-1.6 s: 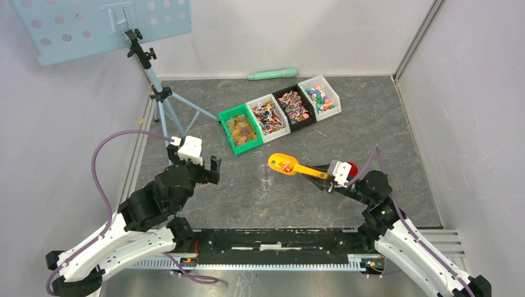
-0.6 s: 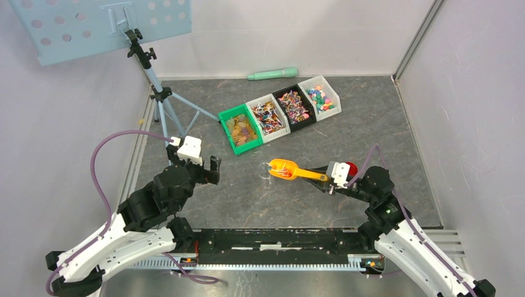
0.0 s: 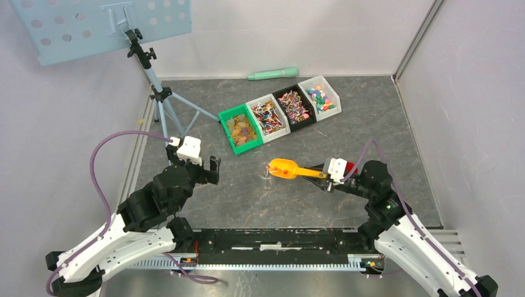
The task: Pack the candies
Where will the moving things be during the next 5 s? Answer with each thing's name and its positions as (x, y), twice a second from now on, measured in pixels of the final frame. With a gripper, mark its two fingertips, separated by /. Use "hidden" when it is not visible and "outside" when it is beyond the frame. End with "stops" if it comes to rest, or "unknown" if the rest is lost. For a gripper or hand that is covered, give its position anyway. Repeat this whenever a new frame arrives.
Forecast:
orange plastic scoop: (291, 170) (292, 164) (294, 158) (292, 142) (291, 126) (284, 126) (277, 126) stops
robot's right gripper: (302, 175)/(303, 169) (302, 174)/(304, 169) (304, 162)/(307, 157) (308, 146)/(312, 143) (293, 122)/(298, 119) (285, 115)/(289, 113) (277, 119)/(281, 116) (275, 119)/(279, 117) (276, 123)/(280, 120) stops

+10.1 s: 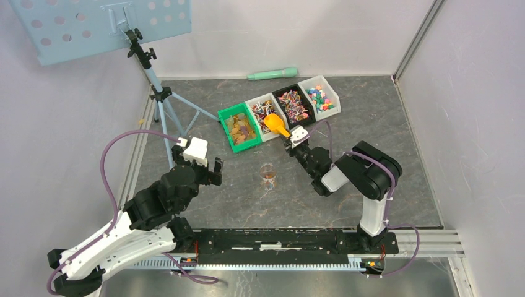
orange plastic scoop: (276, 125) (280, 130) (281, 129) (283, 125) (283, 130) (280, 141) (277, 140) (274, 140) (271, 141) (267, 143) (266, 142)
robot's left gripper: (196, 153)/(222, 161) (196, 153)/(222, 160) (195, 153)/(221, 160) (203, 150)/(227, 157) (236, 121)/(255, 121) (253, 130)/(266, 127) (253, 135)/(259, 130) (253, 133)/(253, 133) (250, 135)/(250, 135) (248, 137)/(248, 136) (245, 141)/(249, 135)
robot's right gripper: (281, 133)/(285, 130) (285, 138)/(289, 135) (288, 136)/(292, 132) (291, 132)/(296, 128) (295, 145)/(299, 140) (293, 151)/(296, 146) (291, 153)/(294, 147) (286, 156)/(292, 144) (284, 158)/(291, 142) (283, 155)/(287, 143) (282, 152)/(284, 147)

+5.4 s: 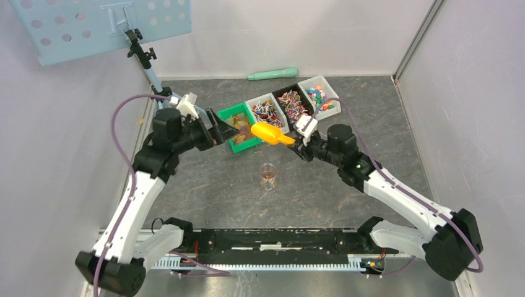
orange plastic scoop: (273, 135) (277, 119) (277, 122) (273, 124) (273, 127) (274, 126) (275, 124) (276, 120) (277, 124) (285, 147) (287, 163)
robot's left gripper: (222, 138)/(238, 131) (195, 159)/(216, 157) (189, 160)/(211, 158) (186, 160)/(208, 157) stops
robot's right gripper: (289, 144)/(292, 140) (288, 119)/(292, 116) (285, 124)/(289, 121) (278, 125)/(282, 122) (281, 135)/(284, 132) (283, 136)/(287, 134) (285, 138)/(289, 135) (287, 131)/(291, 128) (294, 138)/(297, 134) (307, 156)/(309, 150) (312, 170)/(312, 164)

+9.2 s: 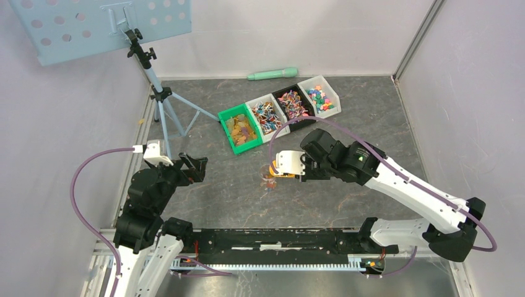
orange plastic scoop: (286, 171) (286, 171) (285, 171) (285, 171) (284, 171) (284, 172) (284, 170) (278, 154) (278, 132) (273, 132) (270, 140)
robot's left gripper: (183, 160)/(205, 157) (183, 160)/(205, 158) (183, 160)/(205, 158) (183, 160)/(205, 158) (183, 160)/(206, 158) (187, 161)/(209, 159) (187, 161)/(209, 160) (187, 161)/(209, 160) (188, 161)/(209, 160) (217, 143)/(232, 148) (244, 132)/(250, 148)
robot's right gripper: (312, 170)/(312, 164) (311, 170)/(311, 164) (312, 170)/(312, 164) (310, 170)/(310, 164) (310, 169)/(310, 163) (311, 170)/(311, 165) (311, 170)/(311, 164) (305, 161)/(306, 155) (294, 132)/(297, 128) (283, 140)/(286, 136) (285, 150)/(287, 146)

